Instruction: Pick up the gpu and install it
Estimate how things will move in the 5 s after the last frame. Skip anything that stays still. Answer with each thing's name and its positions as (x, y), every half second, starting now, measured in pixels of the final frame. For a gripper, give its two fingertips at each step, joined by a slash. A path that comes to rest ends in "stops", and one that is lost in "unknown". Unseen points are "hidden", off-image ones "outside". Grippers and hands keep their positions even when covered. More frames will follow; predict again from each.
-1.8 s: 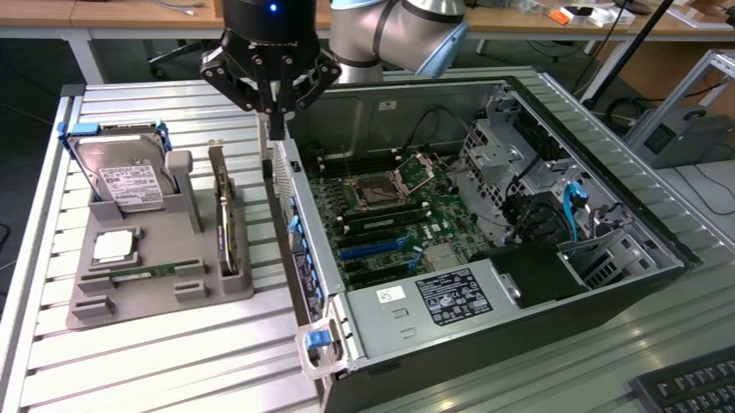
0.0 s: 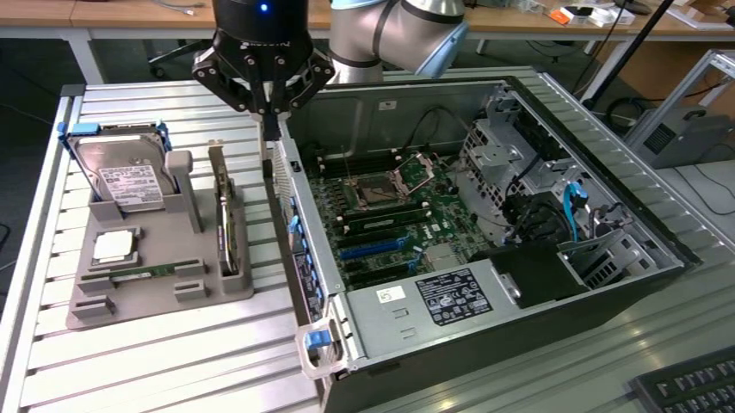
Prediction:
gripper: (270, 133)/(270, 133) (269, 133)/(269, 133) (267, 133)/(266, 133) (265, 133)/(265, 133) (263, 134)/(262, 134) (261, 134)/(261, 134) (259, 134)/(259, 134) (257, 134)/(257, 134) (255, 134)/(255, 134) stops

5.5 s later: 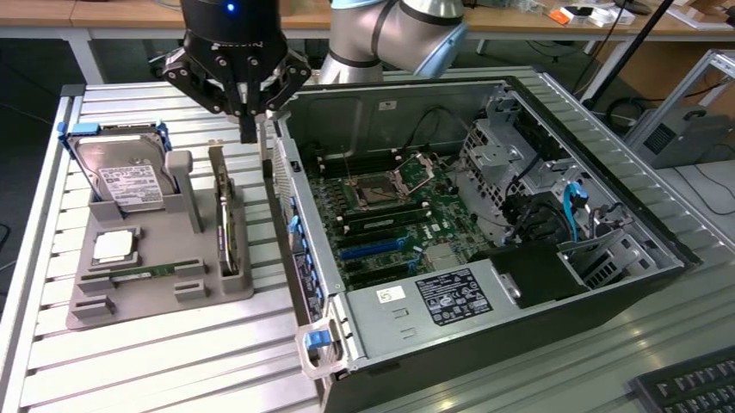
gripper: (249, 135)/(249, 135) (246, 135)/(246, 135) (244, 135)/(244, 135) (242, 136)/(242, 136) (239, 136)/(239, 136) (230, 137)/(230, 137) (217, 138)/(217, 138) (217, 138)/(217, 138) (217, 138)/(217, 138) (221, 138)/(214, 138) (236, 136)/(197, 138)

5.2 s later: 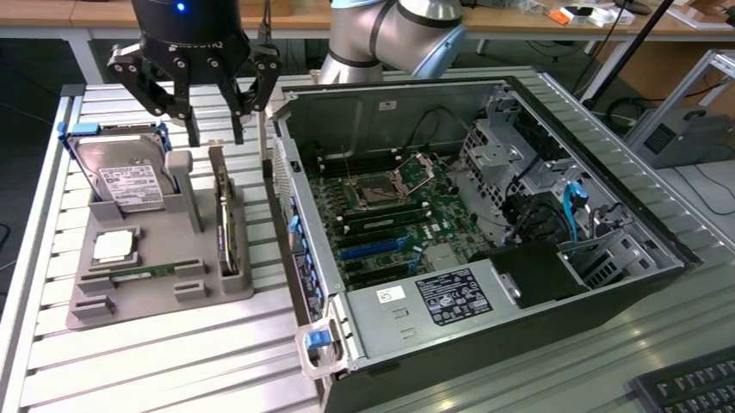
gripper: (236, 136)/(197, 138) (237, 138)/(198, 141) (237, 141)/(198, 144) (237, 143)/(199, 146) (237, 145)/(199, 147) (237, 146)/(199, 149) (237, 147)/(199, 150) stops

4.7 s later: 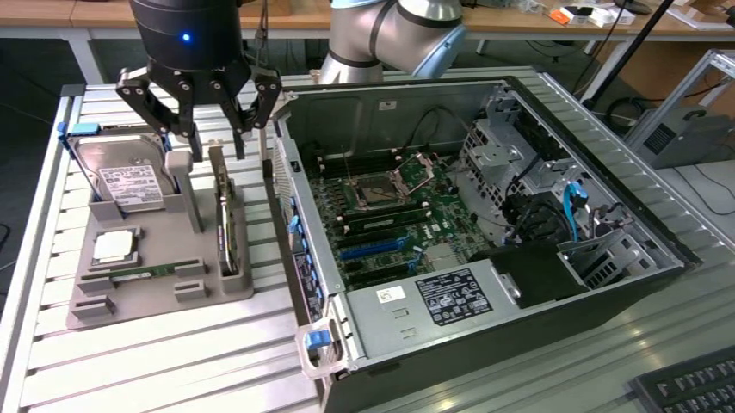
gripper: (238, 151)/(200, 154) (238, 152)/(201, 155) (238, 154)/(201, 157) (239, 155)/(201, 158) (239, 157)/(202, 160) (239, 158)/(202, 161) (239, 160)/(203, 163) stops

